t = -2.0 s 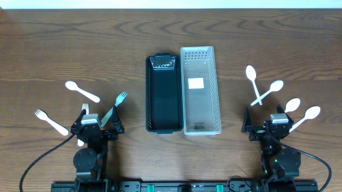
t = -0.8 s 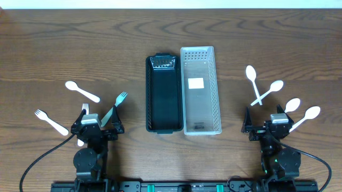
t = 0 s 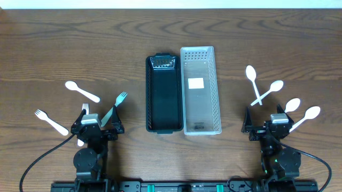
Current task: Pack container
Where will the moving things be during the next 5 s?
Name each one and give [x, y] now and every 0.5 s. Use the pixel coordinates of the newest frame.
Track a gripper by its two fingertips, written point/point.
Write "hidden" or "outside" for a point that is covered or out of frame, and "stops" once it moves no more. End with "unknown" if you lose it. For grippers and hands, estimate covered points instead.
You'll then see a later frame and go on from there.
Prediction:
white plastic spoon: [254, 84] [254, 84] [254, 84] [254, 84] [254, 84] [254, 84] [251, 71] [244, 38] [201, 71] [196, 87] [196, 87]
robot's left gripper: [85, 110]/[114, 107] [86, 110]/[113, 106] [64, 85]/[96, 76] [71, 90]/[100, 82] stops
robot's right gripper: [248, 108]/[277, 105] [248, 107]/[276, 106] [260, 81]/[290, 83] [251, 65]/[277, 64] [244, 84]/[266, 82] [249, 85]/[259, 83] [254, 84]/[254, 84] [241, 37]/[241, 37] [200, 72]/[200, 72] [193, 80]/[205, 79] [261, 35]/[279, 43]

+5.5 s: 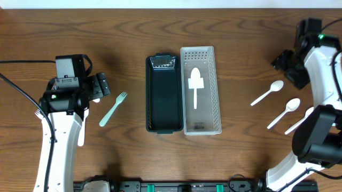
white plastic spoon: [268, 92] [268, 92] [268, 92] [270, 94] [247, 74] [223, 60] [202, 90] [204, 93] stops
robot's right gripper: [279, 69]/[295, 84] [266, 85]/[281, 100] [264, 87]/[278, 101] [271, 93]/[272, 94] [263, 87]/[263, 87] [215, 59]/[215, 59] [195, 85]/[205, 85] [224, 43]/[238, 45] [296, 69]/[311, 82] [277, 98]/[291, 111] [273, 103]/[286, 115]

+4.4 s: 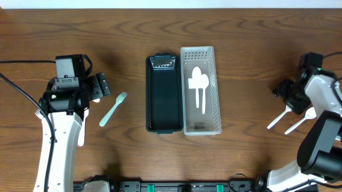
white plastic spoon: [285, 113] [285, 113] [280, 109] [258, 79] [205, 72] [193, 92] [191, 96] stops
white plastic spoon: [304, 119] [304, 119] [304, 119] [304, 119] [304, 119] [304, 119] [304, 119] [304, 119] [304, 119] [301, 117] [282, 100]
robot's right gripper: [278, 96]/[293, 109] [272, 103]/[286, 116] [279, 109]/[279, 109] [254, 77]/[254, 77] [201, 75]/[202, 75] [191, 86]/[205, 86] [283, 42]/[302, 53] [302, 95]/[316, 113] [293, 107]/[307, 124] [297, 114]/[301, 119] [282, 106]/[282, 106]

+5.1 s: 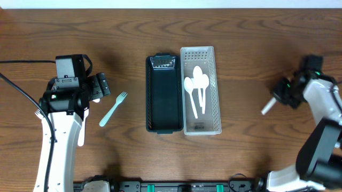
white plastic spoon: [278, 97] [231, 90] [198, 97] stops
mint green plastic fork: [113, 109] [113, 109] [113, 109] [113, 109] [113, 109] [113, 109] [113, 109] [113, 99] [112, 76] [128, 68] [150, 89]
robot's left gripper: [71, 90]/[100, 83] [71, 90]/[100, 83] [71, 90]/[100, 83] [78, 95]/[107, 94] [98, 91]/[122, 97] [104, 96]/[126, 105] [113, 98]/[126, 104] [117, 101]/[122, 103] [112, 81]/[117, 83] [141, 58]/[146, 58] [157, 83]/[162, 83]
robot's right gripper: [276, 96]/[276, 96] [219, 71]/[219, 71] [196, 91]/[205, 91] [210, 40]/[232, 40] [240, 41]/[263, 44] [244, 45]/[267, 47] [245, 45]/[268, 47] [245, 46]/[269, 48] [248, 45]/[271, 48] stops

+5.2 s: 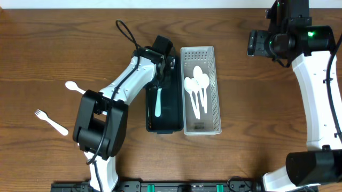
white wide-handled spoon: [82, 91] [82, 91] [82, 91] [82, 91] [82, 91] [82, 91] [95, 76] [119, 68] [158, 91] [162, 103] [166, 105]
robot's left gripper: [155, 85]/[165, 85] [123, 47]/[150, 48] [35, 81]/[57, 60] [53, 98]/[69, 80] [63, 95]/[78, 78] [69, 91]/[77, 82] [73, 88]/[78, 83] [115, 47]/[122, 45] [161, 81]/[168, 81] [151, 84]/[166, 87] [41, 71]/[71, 54]
robot's right gripper: [250, 44]/[273, 47] [253, 46]/[277, 49] [256, 47]/[280, 51] [256, 47]/[280, 51] [256, 48]/[280, 51] [256, 49]/[280, 52] [257, 49]/[281, 52] [257, 47]/[281, 51] [257, 50]/[281, 54] [257, 53]/[281, 56] [260, 52]/[285, 55]

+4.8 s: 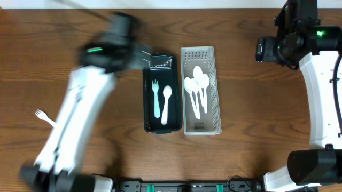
white plastic fork: [52, 122] [52, 122] [52, 122] [52, 122] [52, 122] [65, 115] [95, 99] [126, 84] [138, 87] [146, 96] [152, 103]
robot's left gripper: [110, 55]/[140, 55] [9, 108]/[31, 84] [27, 128]/[43, 107] [34, 126]/[50, 107] [36, 120]/[52, 102] [44, 115]/[49, 110] [53, 112]/[57, 108] [108, 62]/[114, 61] [163, 80]/[168, 80] [157, 87]/[168, 88] [82, 79]/[115, 78]

